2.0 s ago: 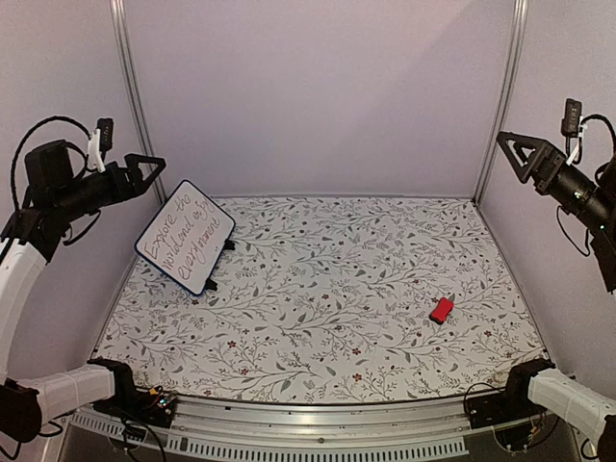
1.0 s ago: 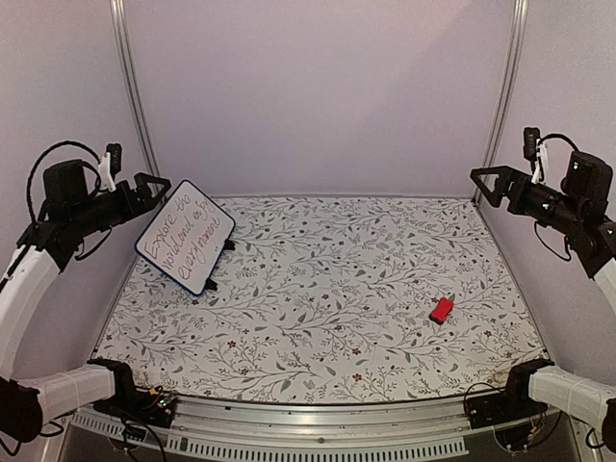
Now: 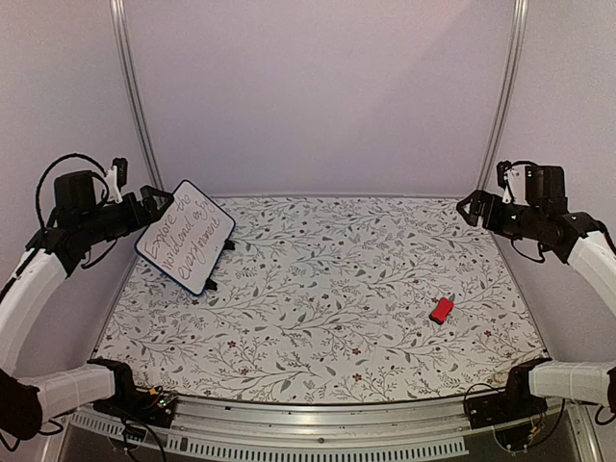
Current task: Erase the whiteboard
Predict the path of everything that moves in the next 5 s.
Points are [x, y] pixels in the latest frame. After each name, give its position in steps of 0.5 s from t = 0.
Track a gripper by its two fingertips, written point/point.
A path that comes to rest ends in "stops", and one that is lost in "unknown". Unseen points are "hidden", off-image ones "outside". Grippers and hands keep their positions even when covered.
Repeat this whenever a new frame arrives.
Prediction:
robot's left gripper: [147, 210]/[172, 197] [147, 210]/[172, 197] [157, 238]/[183, 221] [182, 259]/[211, 242] [203, 287]/[227, 273] [209, 286]/[229, 275] [200, 290]/[215, 280] [202, 289]/[213, 283] [204, 287]/[211, 283] [203, 287]/[208, 285] [200, 288]/[203, 285]
robot's right gripper: [457, 207]/[485, 218] [449, 235]/[479, 249] [433, 249]/[463, 261] [426, 250]/[456, 261] [426, 252]/[456, 263] [425, 251]/[455, 262] [424, 251]/[453, 262] [422, 251]/[451, 262] [420, 251]/[449, 262] stops

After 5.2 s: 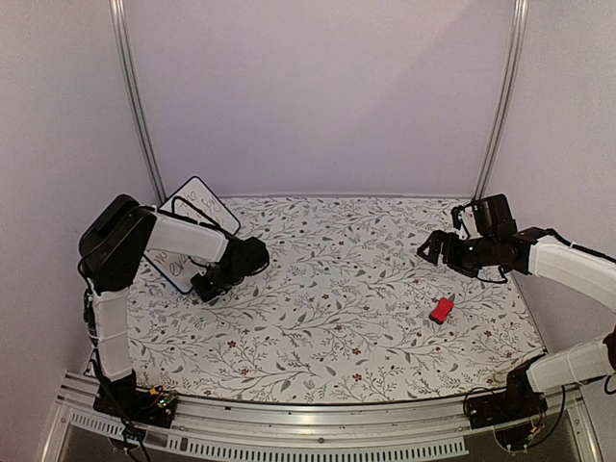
blue-framed whiteboard: [190, 234] [203, 231] [238, 229] [279, 232] [298, 236] [311, 239] stops
robot's left gripper: [200, 288]/[204, 286] [209, 287]/[213, 285] [233, 289]/[237, 288] [267, 290]/[271, 290] [283, 292]/[287, 291] [284, 297]/[302, 298] [257, 253]/[296, 256] [228, 194]/[262, 193] [235, 188]/[262, 184] [237, 210]/[257, 202] [243, 212]/[252, 207]
robot's right gripper: [418, 252]/[446, 263] [417, 253]/[445, 264] [417, 253]/[444, 265] [416, 253]/[444, 265] [416, 253]/[444, 265] [415, 254]/[443, 266] [412, 257]/[439, 269] [417, 249]/[443, 264] [453, 214]/[478, 229] [440, 236]/[468, 249] [429, 245]/[457, 257]

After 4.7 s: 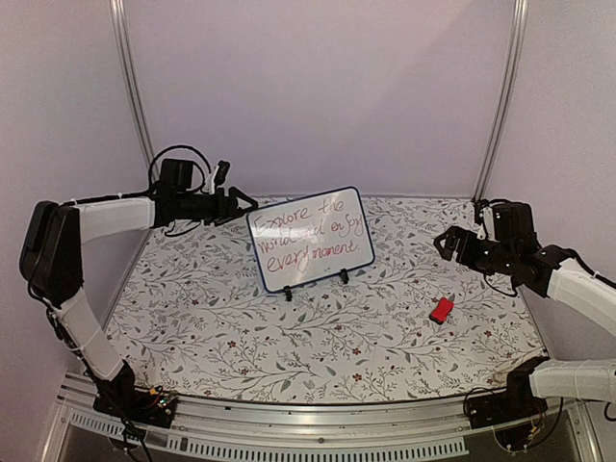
robot's left gripper: [242, 212]/[255, 205] [244, 212]/[251, 207] [249, 214]/[251, 213] [261, 221]/[261, 221] [259, 234]/[260, 234] [251, 238]/[265, 232] [238, 217]/[258, 212] [236, 228]/[254, 223] stops
robot's right gripper: [434, 242]/[463, 254] [427, 246]/[455, 257] [425, 246]/[454, 257] [425, 247]/[454, 257] [428, 251]/[458, 262] [429, 288]/[460, 302] [428, 306]/[455, 319] [429, 302]/[448, 312] stops

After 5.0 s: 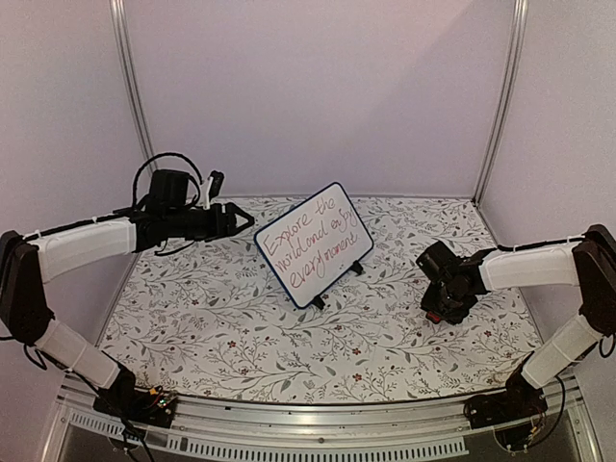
red eraser: [439, 310] [438, 303] [431, 277] [404, 234] [370, 210] [335, 205] [308, 214] [295, 228] [285, 236] [282, 240] [281, 243]
robot's left gripper: [234, 225]/[252, 221] [233, 223]/[252, 219] [232, 223]/[251, 219] [236, 226]/[252, 222] [248, 236]/[258, 233] [252, 232]/[259, 229] [255, 234]/[260, 232] [258, 236]/[260, 235] stops
robot's right gripper: [429, 307]/[444, 314] [432, 307]/[441, 312] [427, 274]/[435, 277] [398, 225]/[407, 226] [364, 213]/[372, 210] [331, 211]/[338, 206] [301, 223]/[308, 217] [292, 236]/[298, 230] [283, 242]/[289, 236] [281, 246]/[286, 241] [281, 248]/[286, 243]

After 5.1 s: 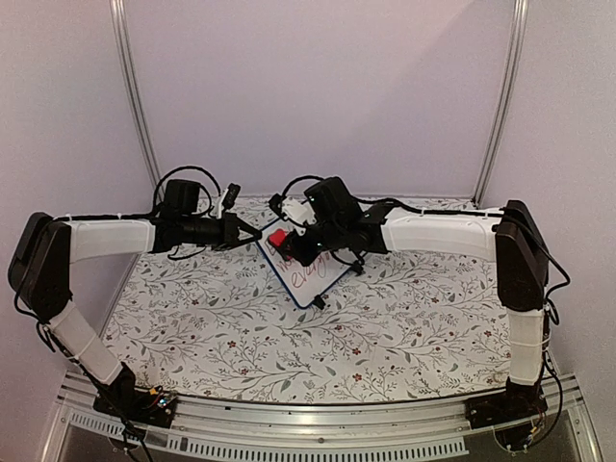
red eraser: [280, 244] [278, 247] [280, 250] [284, 259] [284, 259] [277, 246] [275, 244] [276, 244] [276, 243] [277, 244] [285, 257]
robot's right gripper: [280, 250]/[285, 245] [277, 252]/[282, 247] [278, 253]/[283, 248] [284, 264]/[289, 259] [285, 266]/[290, 261] [275, 249]/[281, 244] [277, 254]/[282, 249] [286, 265]/[292, 260] [278, 249]/[284, 245] [277, 247]/[282, 243] [287, 263]/[292, 259]

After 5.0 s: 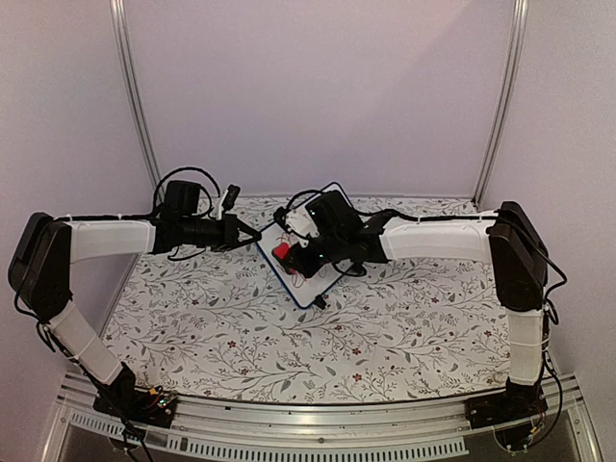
red eraser: [285, 257] [285, 257] [284, 258] [289, 268] [282, 259] [297, 242] [309, 228] [305, 228] [293, 237] [287, 242] [282, 247]
robot's right gripper: [287, 262]/[291, 258] [292, 270]/[296, 266] [285, 259]/[289, 255] [289, 273]/[294, 269] [283, 262]/[288, 258] [298, 245]/[304, 241] [317, 218]/[323, 214] [305, 233]/[311, 228] [292, 245]/[297, 240] [286, 254]/[291, 249] [279, 253]/[284, 248]

